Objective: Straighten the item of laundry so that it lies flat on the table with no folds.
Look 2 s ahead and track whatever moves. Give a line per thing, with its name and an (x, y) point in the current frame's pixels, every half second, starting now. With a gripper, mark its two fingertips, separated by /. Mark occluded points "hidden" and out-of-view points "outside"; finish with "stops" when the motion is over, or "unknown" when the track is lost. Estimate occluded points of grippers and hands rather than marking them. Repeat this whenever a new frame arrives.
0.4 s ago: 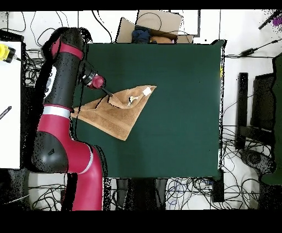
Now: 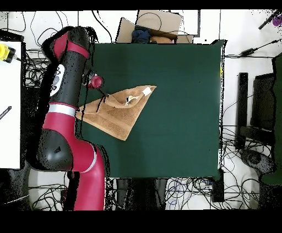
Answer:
gripper: (106, 95)/(106, 95) (106, 94)/(108, 94) (104, 93)/(109, 94) (101, 93)/(107, 94) (98, 99)/(103, 99)

